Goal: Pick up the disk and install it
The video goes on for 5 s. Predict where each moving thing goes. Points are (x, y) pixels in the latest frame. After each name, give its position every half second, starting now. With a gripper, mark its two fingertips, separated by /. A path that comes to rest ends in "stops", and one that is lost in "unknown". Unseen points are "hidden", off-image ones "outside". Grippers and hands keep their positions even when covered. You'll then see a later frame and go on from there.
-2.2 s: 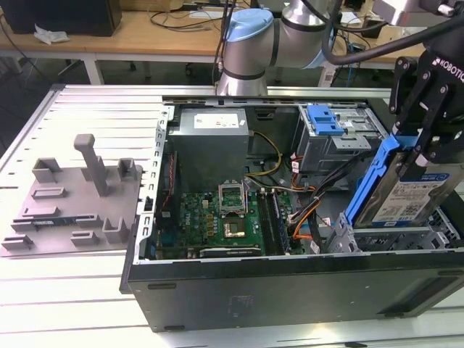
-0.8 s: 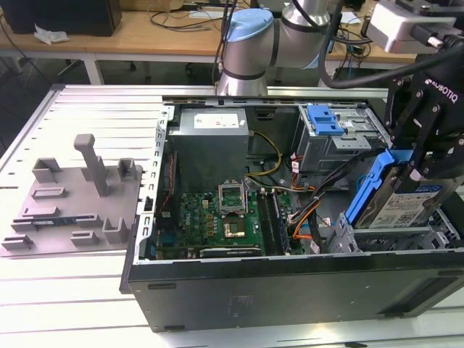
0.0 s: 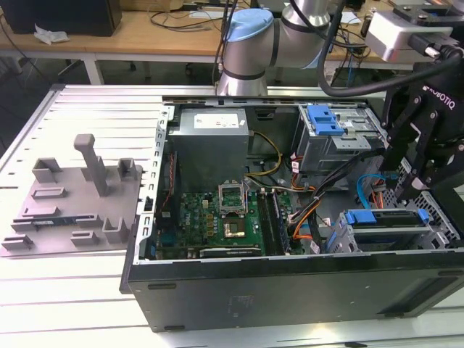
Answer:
gripper: (389, 169)/(406, 194) (388, 169)/(406, 194) (388, 169)/(406, 194) (388, 169)/(405, 194) (385, 165)/(403, 189) (386, 166)/(406, 187) (389, 169)/(409, 189) (387, 173)/(402, 193) (386, 171)/(401, 189) (379, 161)/(393, 177) (385, 158)/(399, 173)

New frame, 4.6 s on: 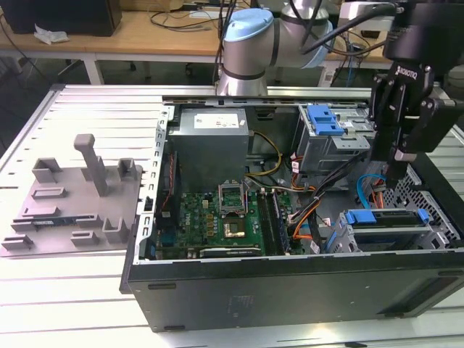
gripper: (379, 160)/(393, 175) (386, 158)/(401, 173) (401, 156)/(416, 170) (407, 155)/(423, 168) (405, 158)/(420, 171) (403, 160)/(417, 172) (401, 157)/(415, 166) (398, 154)/(409, 160) (397, 156)/(407, 162) (395, 157)/(406, 163) (394, 159)/(404, 165)

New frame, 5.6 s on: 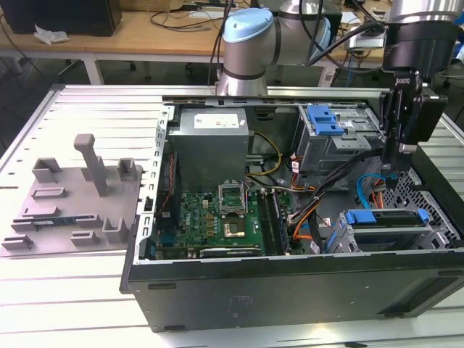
gripper: (392, 162)/(402, 168) (390, 164)/(399, 170) (390, 167)/(398, 173) (389, 170)/(398, 175) (391, 172)/(397, 176) stops

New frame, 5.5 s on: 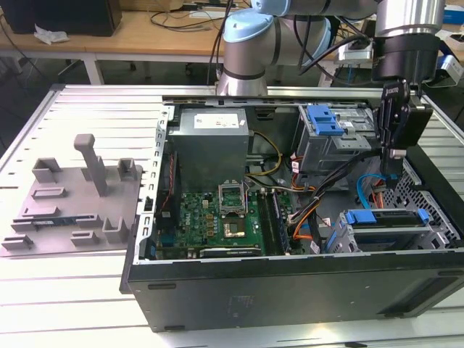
power cable with black connector: (379, 189) (382, 190) (386, 191) stops
gripper: (392, 172)/(394, 173) (397, 172)/(399, 173) (402, 173)/(404, 175) (408, 179)/(410, 180) (409, 181)/(411, 183) (411, 179)/(414, 181) (406, 177)/(408, 179) (401, 176)/(403, 178) (403, 179)/(405, 182) (405, 183)/(407, 186) (404, 183)/(406, 186)

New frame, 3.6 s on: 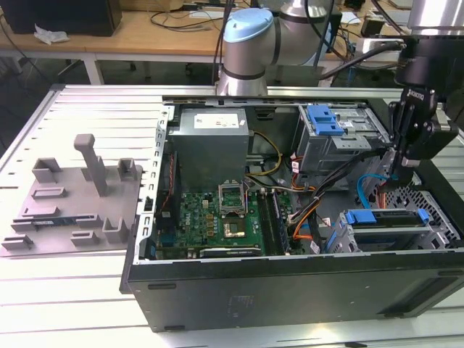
gripper: (401, 176)/(403, 178) (404, 180)/(406, 182) (405, 183)/(407, 186) (404, 183)/(406, 186) (406, 184)/(408, 187) (407, 186)/(409, 189) (406, 186)/(408, 189) (407, 188)/(409, 192) (410, 194)/(412, 197) stops

